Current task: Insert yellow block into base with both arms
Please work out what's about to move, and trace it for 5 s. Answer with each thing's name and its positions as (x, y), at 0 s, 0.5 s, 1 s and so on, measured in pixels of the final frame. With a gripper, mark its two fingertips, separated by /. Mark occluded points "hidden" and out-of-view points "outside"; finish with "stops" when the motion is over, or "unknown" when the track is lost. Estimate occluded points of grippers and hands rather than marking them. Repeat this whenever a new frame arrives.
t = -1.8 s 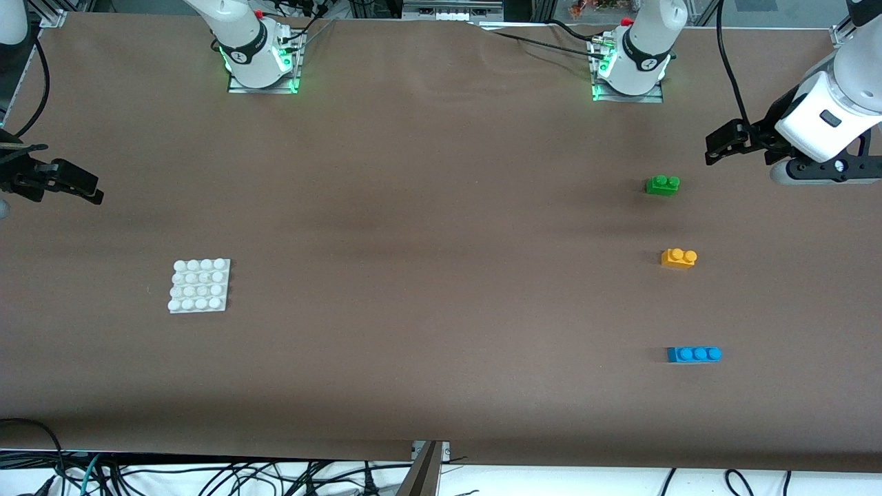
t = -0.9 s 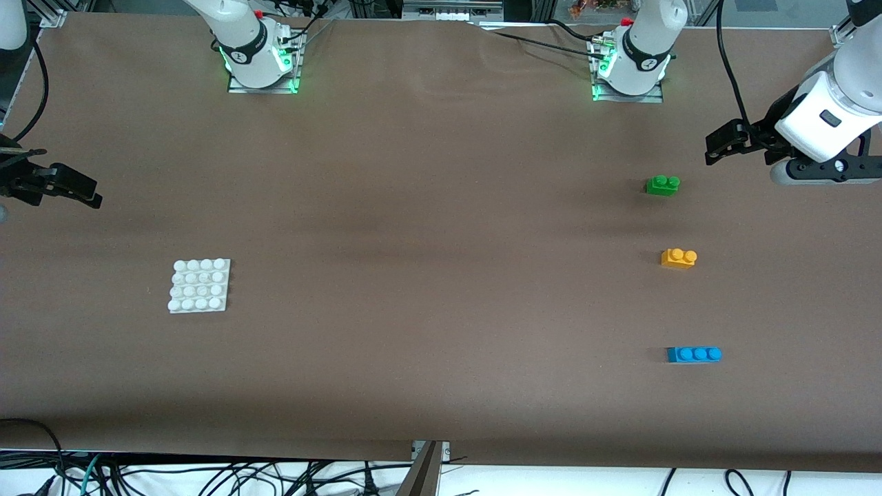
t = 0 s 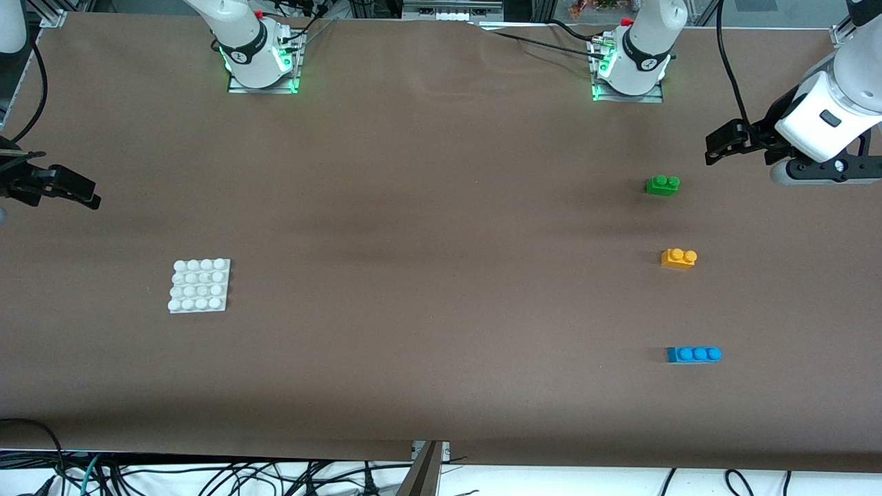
robot's right gripper: (40, 201)/(95, 203) (31, 199)/(88, 203) (39, 203)/(96, 206) (77, 226)/(127, 229) (118, 261)/(162, 264) (150, 281)/(189, 284) (162, 275)/(199, 280) (169, 274)/(205, 278) (171, 276)/(207, 279) (173, 278)/(209, 279) (199, 288)/(235, 287)

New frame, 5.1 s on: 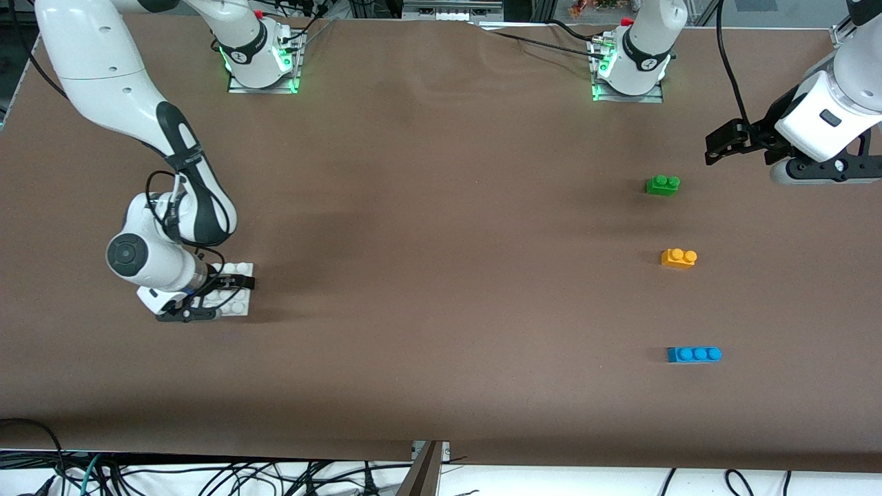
white studded base plate: (223, 289) (264, 291) (310, 292) (347, 286) (385, 280) (407, 275) (420, 269) (432, 263) (436, 261) (440, 258) (444, 256)
robot's right gripper: (208, 290)/(243, 288) (248, 290)/(283, 291) (296, 290)/(331, 292) (331, 285)/(366, 286) (371, 280)/(406, 280) (403, 267)/(439, 265) (413, 264)/(448, 260) (420, 259)/(455, 254) (421, 260)/(456, 252) (429, 254)/(463, 245) (435, 251)/(469, 240)

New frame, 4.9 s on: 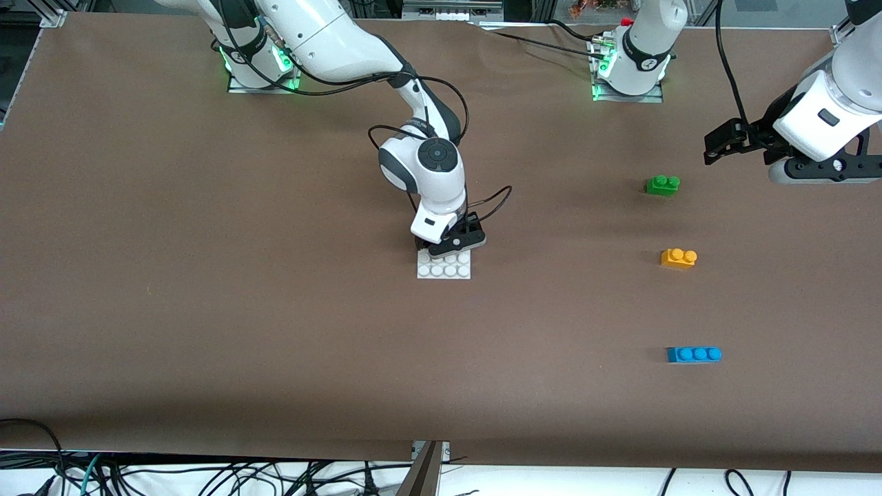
robot's right gripper: (434, 251)/(467, 241) (432, 256)/(466, 246) (422, 267)/(461, 259) (320, 302)/(364, 298) (224, 316)/(272, 316) (72, 289)/(132, 291) outside/(61, 228) (5, 202)/(67, 206) stops

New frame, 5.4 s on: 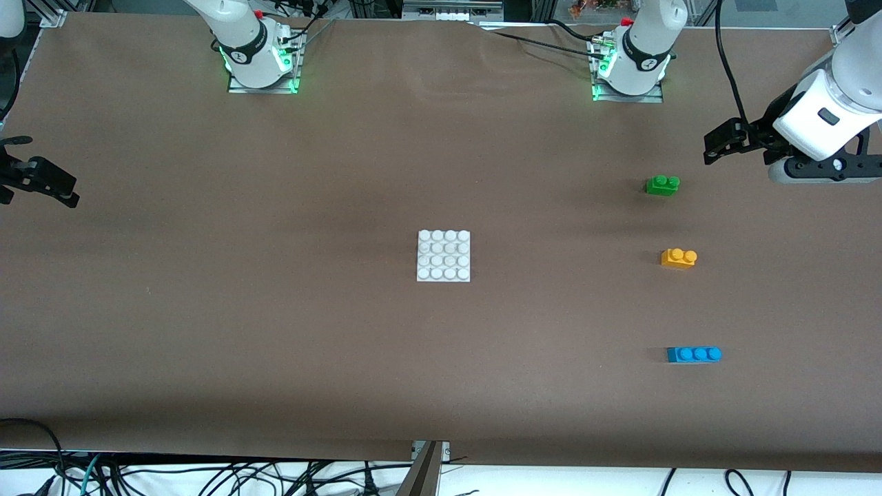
robot's left gripper: (708, 158)/(763, 158) (708, 158)/(763, 158) (710, 162)/(765, 162) (709, 182)/(762, 180) (707, 193)/(760, 190) (684, 224)/(732, 222) (685, 248)/(726, 252) (672, 252)/(709, 257) (659, 250)/(695, 255) stops

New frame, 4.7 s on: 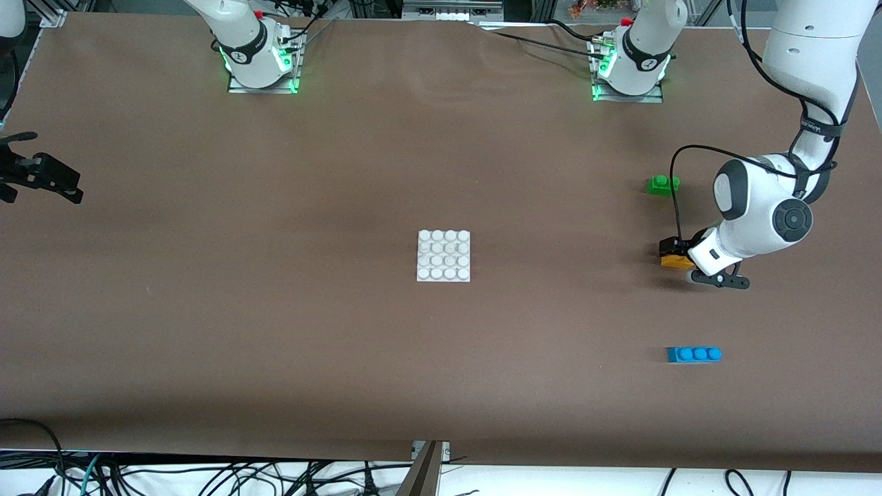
yellow block: (678, 258) (676, 254) (663, 249) (579, 239) (510, 227) hidden hidden hidden hidden hidden hidden
robot's left gripper: (661, 254)/(695, 259) (663, 251)/(687, 255) (653, 245)/(679, 250) (566, 233)/(592, 236) (474, 218)/(501, 217) (441, 231)/(467, 229) (430, 239)/(456, 238) (427, 243)/(453, 242) (427, 243)/(453, 242) (427, 243)/(453, 242) (425, 244)/(460, 243)

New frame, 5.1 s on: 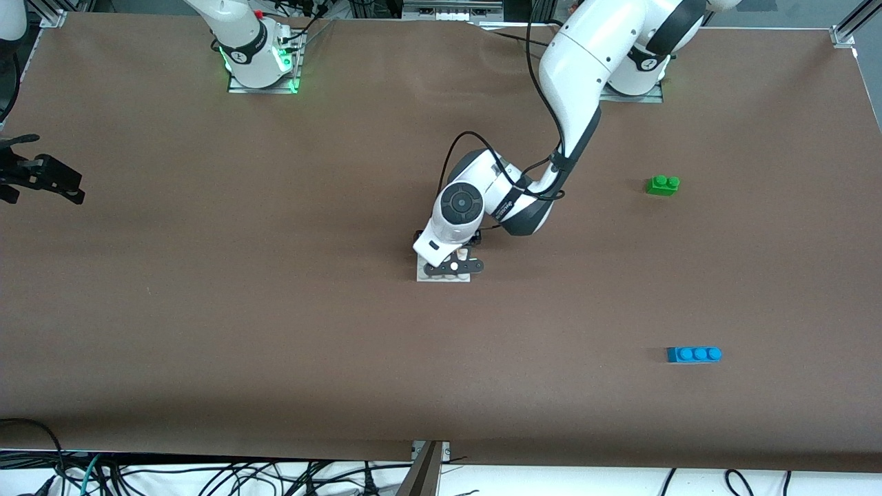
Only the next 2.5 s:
robot's left gripper: (424, 244)/(460, 242) (423, 238)/(461, 236) (458, 236)/(499, 230) (542, 200)/(591, 196) (666, 154)/(719, 153) (682, 156)/(733, 153)

